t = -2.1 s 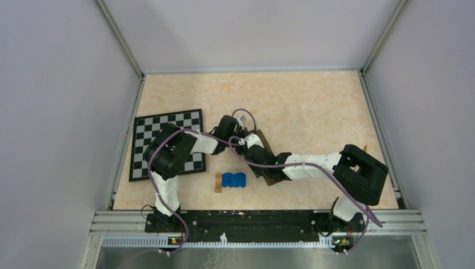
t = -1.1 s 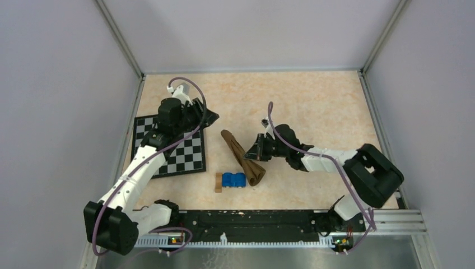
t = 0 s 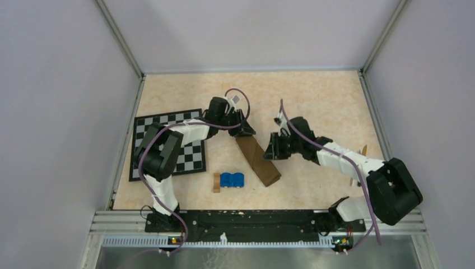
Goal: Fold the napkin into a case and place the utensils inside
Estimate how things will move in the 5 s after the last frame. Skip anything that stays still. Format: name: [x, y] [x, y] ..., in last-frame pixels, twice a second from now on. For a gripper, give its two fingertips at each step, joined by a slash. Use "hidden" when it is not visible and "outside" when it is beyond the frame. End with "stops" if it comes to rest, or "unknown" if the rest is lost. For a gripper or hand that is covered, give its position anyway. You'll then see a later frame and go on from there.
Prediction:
brown napkin: [258, 160] [260, 156] [260, 157] [252, 135] [239, 109] [234, 102] stops
robot's left gripper: [253, 134]/[255, 133] [254, 129]/[257, 128] [248, 137]/[252, 135] [249, 119]/[256, 117] [217, 85]/[227, 82] [212, 101]/[222, 98] [220, 101]/[228, 102] [225, 112]/[231, 114] [230, 119]/[235, 120] stops
robot's right gripper: [264, 157]/[266, 157] [276, 167]/[278, 167] [273, 171]/[276, 171] [259, 155]/[262, 155] [240, 121]/[243, 120] [236, 117]/[247, 114] [307, 110]/[326, 115] [350, 156]/[364, 173] [354, 156]/[368, 173] [354, 160]/[363, 171] [352, 168]/[355, 172]

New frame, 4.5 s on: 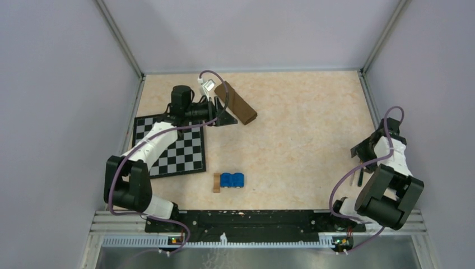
silver fork: [355, 168] [355, 167] [331, 156] [300, 146] [292, 146] [292, 146] [292, 146] [292, 145] [293, 145] [278, 131] [256, 113]
robot's left gripper: [232, 121]/[237, 121] [229, 119]/[235, 119] [228, 115]/[234, 117] [218, 111]/[225, 114] [216, 111]/[223, 113] [214, 111]/[221, 114] [212, 111]/[219, 113] [212, 110]/[218, 112] [210, 111]/[217, 112] [210, 113]/[216, 107] [217, 85]/[220, 81]
robot's right gripper: [355, 159]/[364, 170] [352, 167]/[356, 172] [329, 155]/[329, 155] [297, 145]/[297, 145] [280, 124]/[287, 140] [293, 143]/[301, 133] [288, 146]/[291, 135] [292, 148]/[294, 140] [293, 144]/[293, 144] [287, 143]/[288, 143] [254, 112]/[254, 112]

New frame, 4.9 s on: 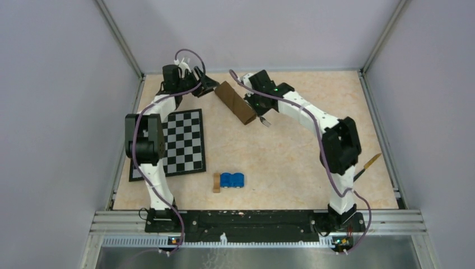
silver fork: [257, 113] [251, 111] [248, 111] [247, 111] [247, 111] [248, 111] [248, 111] [246, 109] stops
robot's left gripper: [214, 89]/[219, 84] [224, 86]/[225, 85] [224, 88]/[224, 88] [226, 90]/[226, 90] [226, 91]/[226, 91] [226, 91]/[226, 90] [226, 91]/[226, 90] [222, 88]/[223, 88] [221, 89]/[223, 87] [218, 85]/[220, 83] [218, 85]/[220, 84]
robot's right gripper: [257, 112]/[257, 112] [250, 111]/[250, 110] [248, 110]/[248, 110] [244, 111]/[248, 107] [257, 112]/[269, 112] [258, 116]/[263, 121] [258, 120]/[259, 121] [254, 117]/[254, 117] stops

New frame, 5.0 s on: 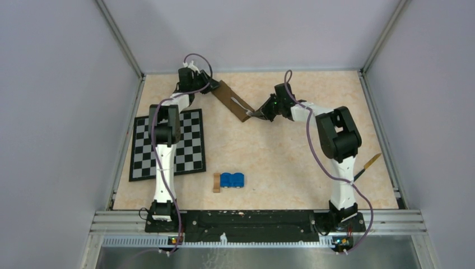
silver fork: [243, 108] [241, 103] [240, 103] [242, 106] [243, 106] [240, 103] [237, 101] [234, 98] [231, 94] stops
robot's right gripper: [253, 115]/[253, 115] [252, 107]/[252, 107] [247, 110]/[247, 110] [253, 113]/[253, 113] [255, 114]/[255, 114] [253, 111]/[253, 111] [248, 107]/[248, 107] [243, 107]/[243, 107] [241, 102]/[241, 102] [241, 96]/[241, 97] [244, 91]/[250, 94]

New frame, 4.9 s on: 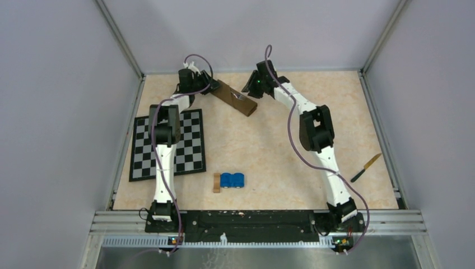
gold knife with dark handle: [366, 168] [366, 168] [366, 168] [366, 168] [366, 168] [337, 159] [317, 153] stops
robot's left gripper: [217, 86]/[220, 84] [212, 71]/[218, 67] [247, 101]/[254, 102] [244, 108]/[251, 110] [240, 106]/[246, 108] [237, 105]/[243, 106] [230, 102]/[236, 102] [223, 99]/[229, 99] [222, 96]/[227, 97] [217, 93]/[222, 94] [216, 93]/[221, 93]
robot's right gripper: [242, 92]/[247, 95] [303, 114]/[323, 114] [361, 158]/[373, 177] [355, 164]/[364, 178] [354, 169]/[360, 177] [341, 163]/[341, 165] [305, 149]/[305, 158] [300, 129]/[315, 131] [314, 149]/[319, 135] [308, 158]/[308, 145] [308, 156]/[308, 151]

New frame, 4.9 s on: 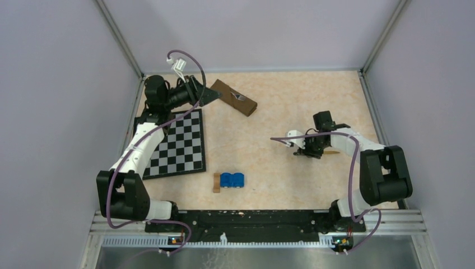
gold knife with dark handle: [316, 153] [317, 154] [300, 144] [258, 103] [254, 106] [250, 108] stops
robot's left gripper: [216, 93]/[221, 93] [217, 93]/[221, 94] [218, 98]/[223, 97] [216, 93]/[222, 90] [217, 90]/[221, 87] stops
robot's right gripper: [308, 156]/[308, 150] [308, 153]/[308, 153] [291, 139]/[292, 139] [251, 93]/[252, 93] [248, 103]/[248, 103] [244, 104]/[244, 104] [242, 107]/[243, 106] [237, 108]/[244, 102] [262, 107]/[272, 108] [267, 119]/[270, 122] [264, 120]/[265, 122]

